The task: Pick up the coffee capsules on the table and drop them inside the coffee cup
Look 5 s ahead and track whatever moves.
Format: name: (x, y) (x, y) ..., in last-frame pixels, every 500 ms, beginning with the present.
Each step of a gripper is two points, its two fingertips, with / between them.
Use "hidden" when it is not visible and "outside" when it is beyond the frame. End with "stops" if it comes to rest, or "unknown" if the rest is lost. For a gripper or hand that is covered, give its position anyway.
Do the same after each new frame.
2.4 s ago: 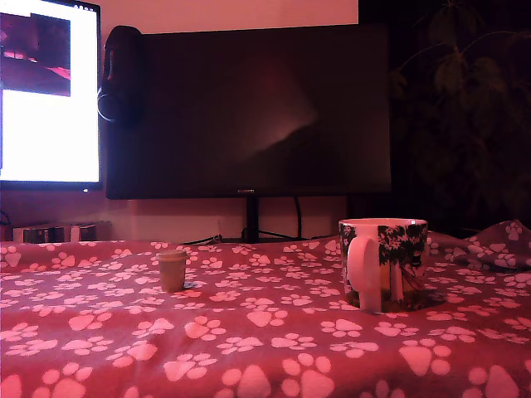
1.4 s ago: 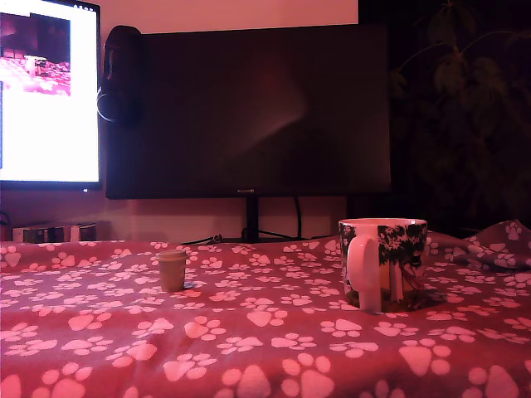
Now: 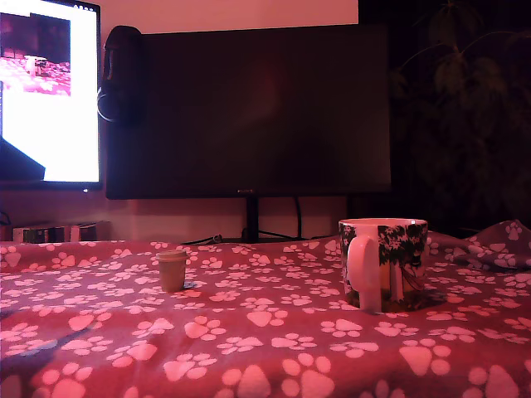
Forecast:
tan coffee capsule: (172, 270) (172, 270) (172, 270) (172, 270) (172, 270) (172, 270) (174, 267) (176, 263) (194, 238) (224, 198) (250, 161)
gripper: outside/(37, 169) (27, 200)/(71, 188) (52, 245)/(94, 237) (107, 258)/(146, 253) (138, 265)/(174, 262) (156, 271)/(191, 269) (165, 285)/(184, 285) (175, 274)/(187, 274) (181, 240)/(192, 238) (216, 194)/(227, 191) (257, 181)/(269, 176)

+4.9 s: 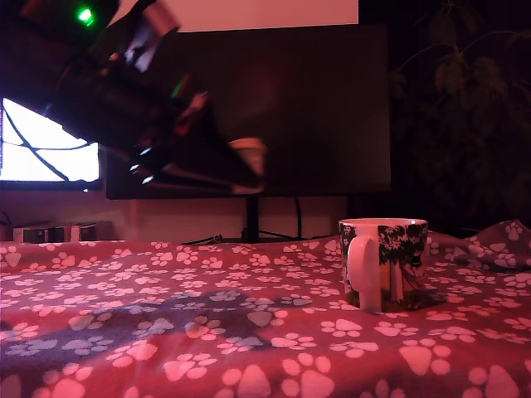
tan coffee capsule: (247, 166) (261, 140) (274, 114) (294, 109) (325, 138) (356, 167) hidden hidden hidden hidden hidden
gripper: (249, 184)/(261, 179) (261, 178)/(273, 173) (268, 156)/(281, 151) (299, 107)/(312, 99) (366, 143)/(381, 136) (372, 194)/(389, 189) (371, 196)/(389, 191) (363, 201)/(398, 192) (369, 199)/(390, 194) (359, 192)/(359, 192) (314, 163)/(315, 163)

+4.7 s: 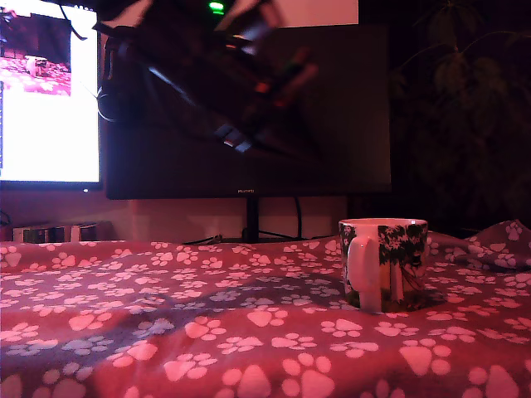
gripper: (334, 162)/(334, 162) (294, 181)/(294, 181) (245, 185)/(245, 185) (180, 200)/(181, 200) (152, 213)/(152, 213) (154, 201)/(154, 201) (161, 187)/(161, 187) (168, 181)/(176, 178) (161, 181)/(193, 170) (167, 172)/(205, 160) (194, 184)/(232, 177)

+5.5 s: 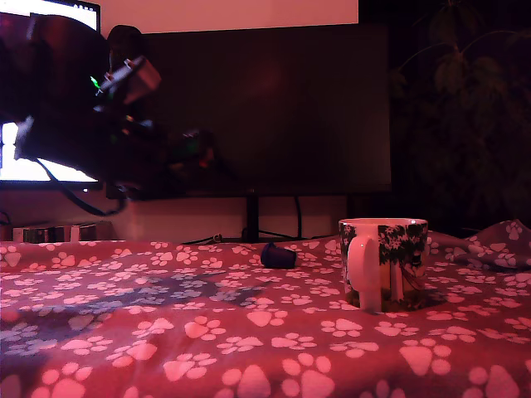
gripper: (208, 192)/(248, 184) (223, 201)/(264, 194) (234, 211)/(276, 205) (245, 214)/(288, 208) (250, 205)/(292, 198) (262, 238)/(304, 233) (264, 257)/(307, 255) (262, 264)/(306, 263) (261, 264)/(305, 263) (267, 260)/(302, 260) (273, 259)/(297, 258)

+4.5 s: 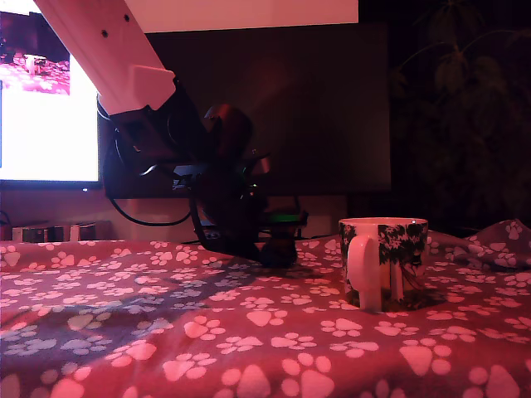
dark blue coffee capsule: (277, 255) (275, 255) (275, 255) (274, 243) (280, 211) (278, 182) (276, 153) (296, 171) (308, 166) (324, 149) (354, 162)
gripper: (267, 260)/(302, 260) (273, 259)/(297, 258) (274, 260)/(297, 261) (272, 246)/(295, 246) (281, 219)/(303, 216) (281, 163)/(302, 156) (274, 153)/(294, 142) (295, 172)/(317, 158) (307, 163)/(331, 150) (325, 145)/(350, 131) (355, 150)/(382, 137)

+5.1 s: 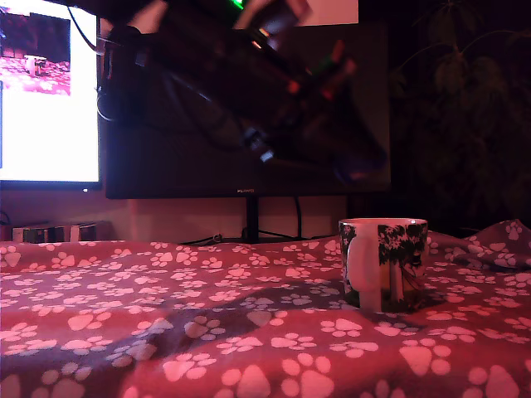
dark blue coffee capsule: (360, 164) (369, 182) hidden hidden hidden hidden hidden hidden hidden hidden hidden
gripper: (359, 161)/(387, 148) (370, 183)/(398, 173) (378, 213)/(408, 207) (375, 216)/(405, 210) (367, 217)/(410, 210) (370, 219)/(403, 213) (372, 167)/(373, 167) (336, 179)/(336, 179) (257, 162)/(258, 162) (163, 185)/(163, 185) (77, 199)/(77, 199)

